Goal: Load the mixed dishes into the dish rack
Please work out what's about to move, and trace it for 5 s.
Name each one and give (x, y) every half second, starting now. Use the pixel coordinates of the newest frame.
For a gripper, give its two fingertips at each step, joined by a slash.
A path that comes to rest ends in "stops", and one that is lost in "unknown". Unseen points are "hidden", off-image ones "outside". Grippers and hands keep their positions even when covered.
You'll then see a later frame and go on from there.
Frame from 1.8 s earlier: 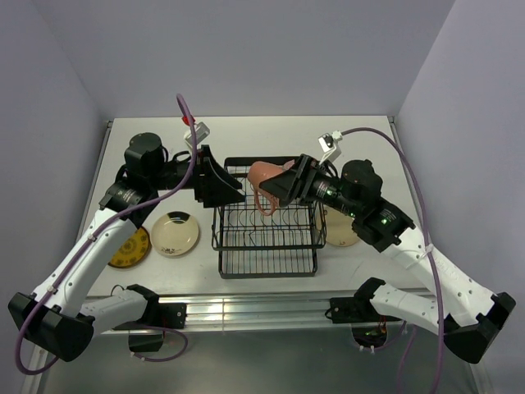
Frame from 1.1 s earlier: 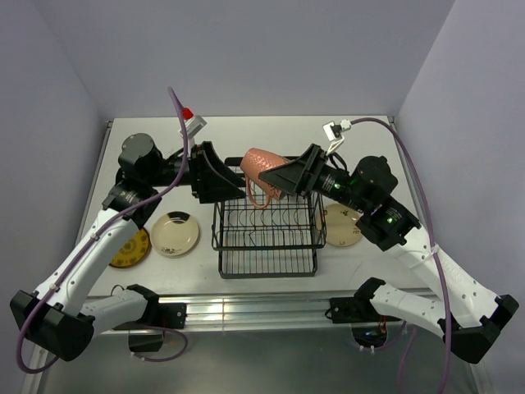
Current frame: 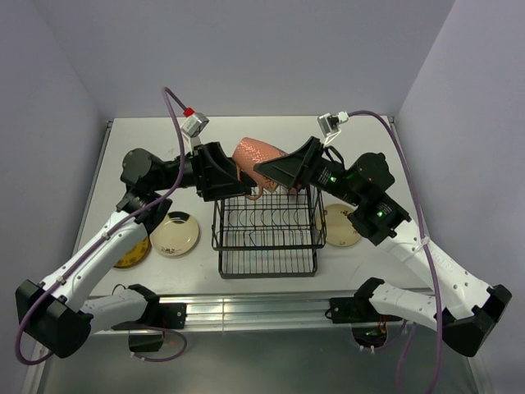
pink floral mug: (258, 164) (258, 164) (258, 163) (258, 163) (255, 158) (224, 133) (201, 118) (217, 128) (233, 139) (246, 150) (252, 161)
robot's left gripper: (256, 183)/(251, 190) (264, 186)/(260, 192) (268, 188)/(266, 191) (267, 189)/(267, 190) (263, 187)/(262, 189) (231, 158)/(231, 159) (206, 139)/(207, 139) (208, 136)/(210, 136) (226, 151)/(228, 152) (242, 163)/(244, 164) (245, 175)/(248, 176)
robot's right gripper: (256, 164)/(260, 164) (255, 164)/(259, 164) (255, 164)/(259, 164) (256, 164)/(259, 163) (258, 166)/(264, 164) (289, 163)/(302, 163) (305, 169)/(322, 168) (311, 176)/(327, 173) (316, 180)/(333, 175) (319, 182)/(336, 178) (323, 183)/(340, 178)

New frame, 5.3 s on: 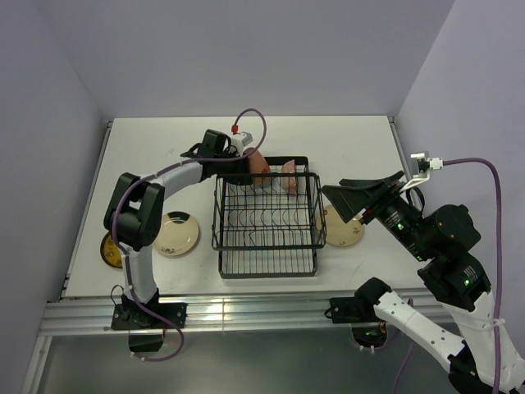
robot's left gripper: (248, 182)/(251, 183) (247, 183)/(250, 184) (245, 182)/(253, 186) (242, 183)/(255, 189) (235, 175)/(249, 179) (223, 170)/(241, 175) (172, 166)/(193, 158) (177, 209)/(189, 190) (167, 245)/(173, 217) (163, 263)/(167, 238) (163, 264)/(165, 240)
robot's right gripper: (323, 184)/(340, 179) (323, 184)/(340, 179) (323, 184)/(340, 180) (323, 185)/(340, 180) (323, 185)/(340, 180) (322, 186)/(339, 181) (316, 193)/(334, 189) (323, 195)/(341, 194) (327, 196)/(345, 195) (325, 198)/(343, 198) (324, 199)/(341, 198)

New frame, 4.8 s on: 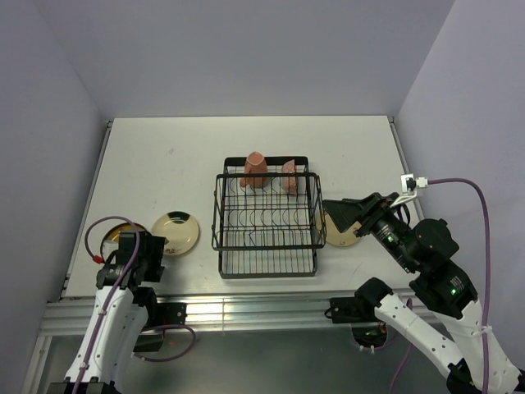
cream plate with dark patch: (175, 233) (175, 233) (175, 233) (171, 224) (154, 188) (169, 168) (194, 170) (206, 182) (212, 183) (222, 187) (277, 181)
robot's left gripper: (161, 267)/(165, 242) (164, 257)/(165, 236) (165, 254)/(165, 248) (166, 250)/(166, 250) (146, 213)/(146, 213) (147, 179)/(147, 179) (179, 187)/(179, 187) (186, 193)/(186, 193) (188, 196)/(188, 196) (182, 201)/(187, 195) (150, 201)/(162, 190)
robot's right gripper: (324, 199)/(342, 199) (324, 198)/(341, 198) (321, 197)/(339, 197) (319, 193)/(337, 194) (309, 192)/(328, 191) (286, 190)/(300, 186) (241, 200)/(255, 190) (224, 192)/(238, 183) (227, 184)/(227, 184) (237, 188)/(239, 188) (292, 184)/(295, 185)

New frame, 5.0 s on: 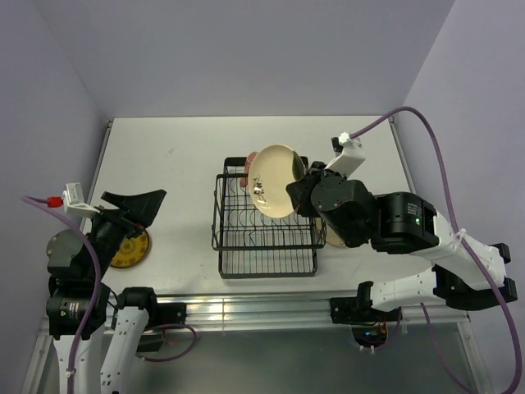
cream plate with dark patch: (276, 181) (292, 188) (307, 188) (312, 191) (301, 193) (259, 195) (229, 200) (218, 197) (219, 180) (242, 185) (245, 191)
robot's left gripper: (150, 200)/(162, 190) (153, 207)/(166, 194) (157, 210)/(169, 197) (158, 212)/(170, 199) (163, 194)/(174, 184) (185, 174)/(191, 176) (197, 185)/(198, 197) (205, 191)/(205, 192) (206, 173)/(207, 173) (227, 181)/(229, 181) (230, 188)/(233, 188)
robot's right gripper: (290, 185)/(292, 185) (305, 193)/(307, 193) (323, 190)/(325, 190) (326, 192)/(328, 192) (317, 193)/(319, 193) (273, 194)/(275, 193) (242, 197)/(244, 197) (230, 196)/(231, 195) (269, 176)/(292, 171) (309, 176)/(335, 176) (311, 183)/(338, 183)

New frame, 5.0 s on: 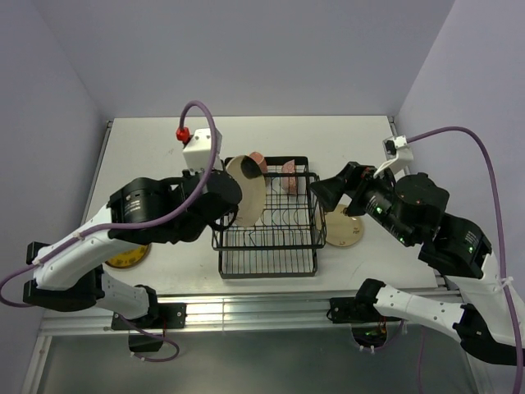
cream plate with dark patch: (245, 191) (226, 189) (223, 193) (226, 197) (228, 199) (231, 201) (230, 204) (227, 203) stops
robot's left gripper: (230, 188)/(233, 188) (207, 182)/(209, 182) (207, 188)/(210, 188) (214, 191)/(217, 191) (215, 195)/(218, 195) (222, 197)/(228, 197) (217, 199)/(241, 199) (193, 195)/(228, 192) (151, 162)/(188, 154) (179, 166)/(213, 161) (199, 189)/(225, 187)
robot's right gripper: (311, 183)/(338, 183) (308, 189)/(336, 189) (304, 192)/(332, 192) (306, 194)/(333, 194) stops

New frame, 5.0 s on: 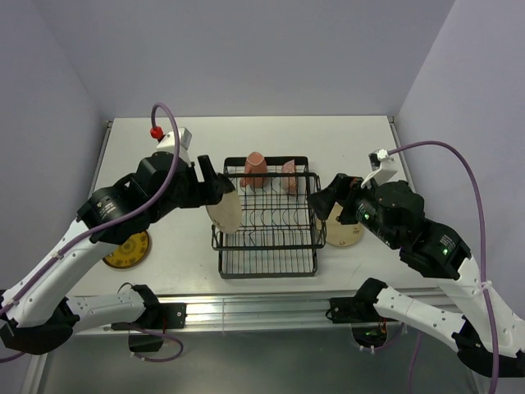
cream plate with dark patch: (223, 203) (227, 203) (234, 204) stops
yellow patterned plate: (126, 245) (126, 245) (126, 245) (126, 245) (126, 245) (126, 245) (126, 245) (126, 245) (125, 245) (120, 243) (123, 201)
robot's left gripper: (198, 188)/(224, 186) (215, 193)/(237, 192) (230, 195)/(252, 196) (191, 180)/(218, 175) (144, 127)/(170, 105) (125, 206)/(146, 182) (126, 230)/(146, 209) (127, 239)/(145, 224) (123, 239)/(139, 228) (129, 235)/(129, 235) (128, 184)/(128, 184)
robot's right gripper: (308, 196)/(335, 197) (307, 197)/(334, 198) (305, 198)/(333, 199) (304, 199)/(331, 200) (305, 199)/(332, 200) (303, 200)/(329, 200) (304, 203)/(330, 199) (303, 209)/(329, 203) (310, 209)/(336, 202) (313, 208)/(339, 202) (320, 197)/(347, 189)

